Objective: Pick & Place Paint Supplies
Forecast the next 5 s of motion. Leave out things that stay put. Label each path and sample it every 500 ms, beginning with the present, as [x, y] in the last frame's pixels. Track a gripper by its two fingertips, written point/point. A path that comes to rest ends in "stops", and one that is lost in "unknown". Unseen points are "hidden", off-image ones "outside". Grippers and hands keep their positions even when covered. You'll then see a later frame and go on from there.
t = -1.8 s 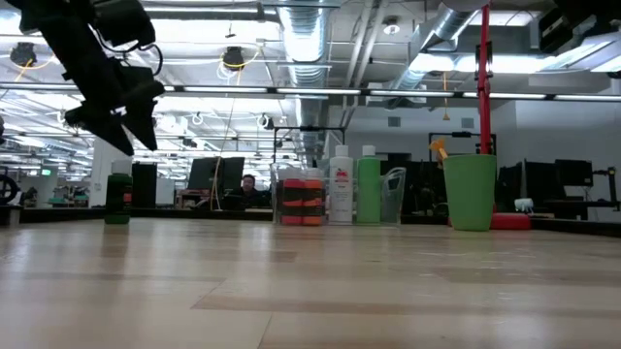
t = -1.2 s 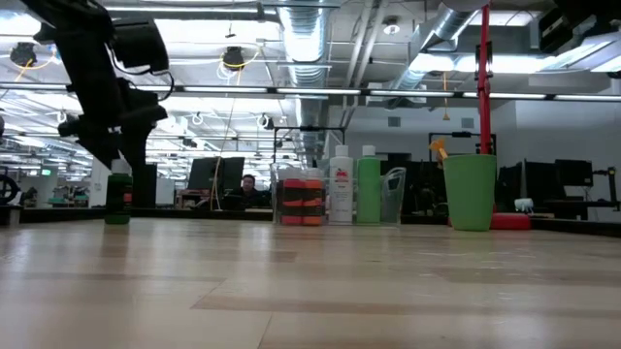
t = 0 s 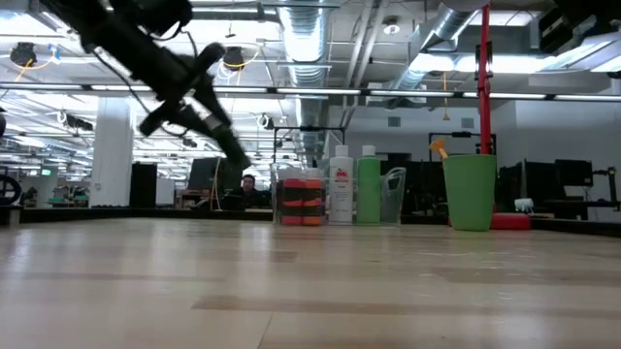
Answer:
dark green paint bottle: [229, 142] [318, 103] [345, 124] [362, 147] [337, 178] [319, 194] stops
robot's left gripper: [215, 130]/[223, 122] [305, 88]/[313, 77] [360, 91]/[368, 79] [361, 129]/[371, 121] [337, 157]/[347, 151] [320, 170]/[329, 166] [317, 173]/[331, 167] [317, 105]/[334, 86] outside outside [173, 6]/[173, 6]
robot's right gripper: outside outside outside outside outside outside outside outside/[457, 16] [374, 31]/[376, 49] [312, 94]/[318, 107] [305, 151]/[315, 158]

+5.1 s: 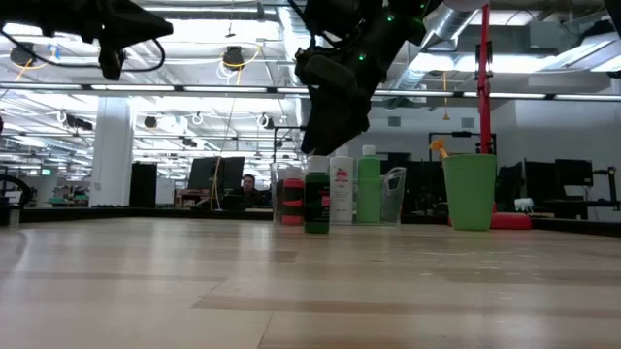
dark green paint bottle: [317, 195] [318, 195] [326, 197] [332, 180] [338, 163] [341, 162] [339, 184] [341, 200] [349, 207] [357, 214] [361, 214]
robot's left gripper: [170, 19]/[170, 19] [165, 35]/[165, 35] [165, 42]/[165, 42] [165, 42]/[165, 42] [165, 42]/[165, 42] [165, 42]/[165, 42] [165, 42]/[165, 42] [165, 42]/[165, 42] [166, 45]/[166, 36] [171, 65]/[169, 45] [172, 69]/[170, 46]
robot's right gripper: [305, 152]/[315, 159] [311, 166]/[320, 171] [310, 176]/[314, 178] [301, 130]/[306, 133] [329, 88]/[335, 92] [332, 153]/[339, 155] [323, 183]/[330, 184] [323, 183]/[334, 184] [316, 136]/[330, 140] [352, 168]/[359, 167] [358, 204]/[362, 199]

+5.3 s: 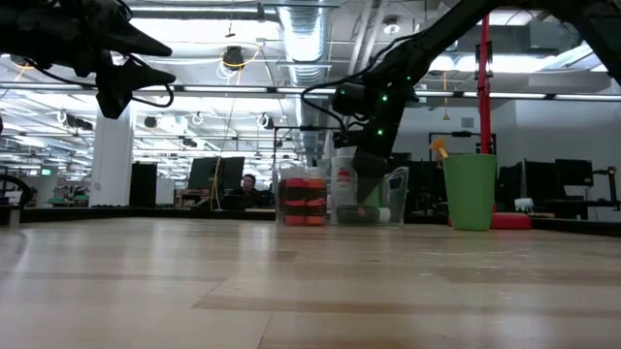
dark green paint bottle: [363, 214] [367, 214] [373, 215] [379, 215] [385, 215] stops
tall light green paint bottle: [368, 185] [366, 185] [367, 186] [369, 188] [371, 189] [372, 191] stops
clear plastic bin: [341, 196] [341, 196] [345, 195] [350, 195] stops
red paint bottle with black tape: [296, 196] [296, 196] [302, 196] [308, 196] stops
orange paint bottle with black tape: [315, 197] [316, 197] [322, 196] [329, 196] [335, 196] [328, 196] stops
purple paint bottle with black tape: hidden hidden hidden hidden [358, 198] [354, 196] [348, 195] stops
robot's right gripper: [358, 206]/[361, 201] [365, 208]/[363, 206] [371, 209]/[367, 207] [372, 212]/[366, 210] [377, 220]/[371, 218] [371, 216]/[368, 215] [360, 200]/[359, 199] [360, 190]/[356, 189] [360, 190]/[358, 189] [388, 199]/[386, 198] [381, 212]/[381, 212]

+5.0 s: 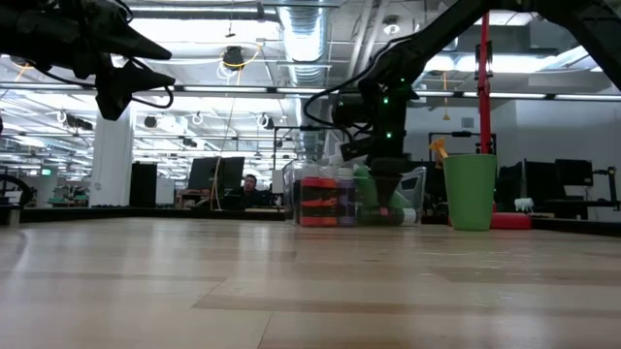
tall light green paint bottle: [376, 191] [376, 192] [376, 192] [376, 192] [376, 192] [379, 192] [382, 193] [377, 179] [360, 144] [364, 158] [361, 172]
red paint bottle with black tape: [311, 196] [316, 196] [316, 196] [316, 196] [316, 196] [324, 196] [331, 196] stops
orange paint bottle with black tape: [327, 196] [331, 196] [331, 196] [331, 196] [331, 196] [337, 196] [344, 196] stops
purple paint bottle with black tape: [345, 197] [347, 197] [348, 197] [348, 197] [348, 197] [355, 197] [361, 198] stops
robot's right gripper: [381, 212]/[381, 212] [378, 206]/[378, 206] [374, 162]/[374, 164] [354, 148]/[360, 150] [353, 166]/[358, 168] [344, 169]/[349, 171] [345, 190]/[348, 191] [336, 174]/[339, 176] [332, 127]/[336, 130] [347, 129]/[352, 132] [340, 144]/[345, 146]

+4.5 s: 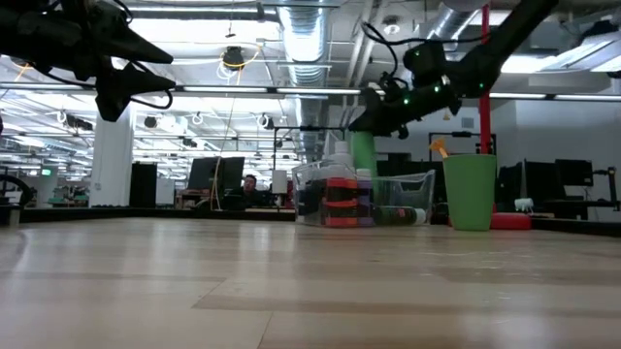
yellow paint bottle with black tape: hidden hidden hidden hidden hidden hidden hidden hidden hidden [72, 88] [260, 127]
tall light green paint bottle: [364, 158] [361, 172] [363, 178] [368, 181] stops
robot's left gripper: [171, 75]/[170, 53] [172, 75]/[171, 54] [172, 76]/[171, 55] [163, 22]/outside outside outside outside outside outside [96, 28]/[89, 14] [264, 96]/[268, 90]
robot's right gripper: [347, 129]/[352, 132] [340, 144]/[345, 146] [337, 143]/[349, 146] [355, 95]/[366, 100] [366, 107]/[373, 116] [350, 118]/[358, 127] [349, 117]/[357, 128] [350, 119]/[359, 131] [350, 119]/[359, 131] [373, 119]/[382, 132] [407, 116]/[414, 130]

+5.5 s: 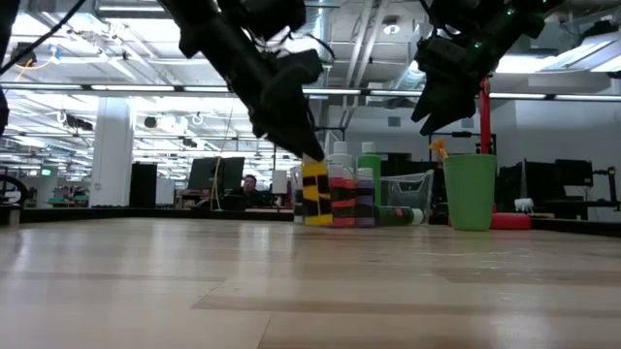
yellow paint bottle with black tape: [315, 188] [315, 196] [318, 195] [321, 195] [321, 195] [315, 179] [351, 166] [395, 167] [387, 191] [381, 191] [387, 197]
robot's left gripper: [317, 149]/[321, 147] [315, 165]/[322, 163] [309, 124]/[320, 110] [234, 69]/[239, 50] [182, 94]/[189, 74] [178, 102]/[185, 85] stops
robot's right gripper: [413, 122]/[421, 135] [413, 122]/[420, 135] [372, 120]/[376, 131] [325, 138]/[322, 148] [316, 166]/[315, 170] [318, 158]/[317, 160] [356, 96]/[359, 99] [392, 151]/[397, 152] [382, 179]/[387, 178] [377, 175]/[382, 175] [382, 186]/[389, 186]

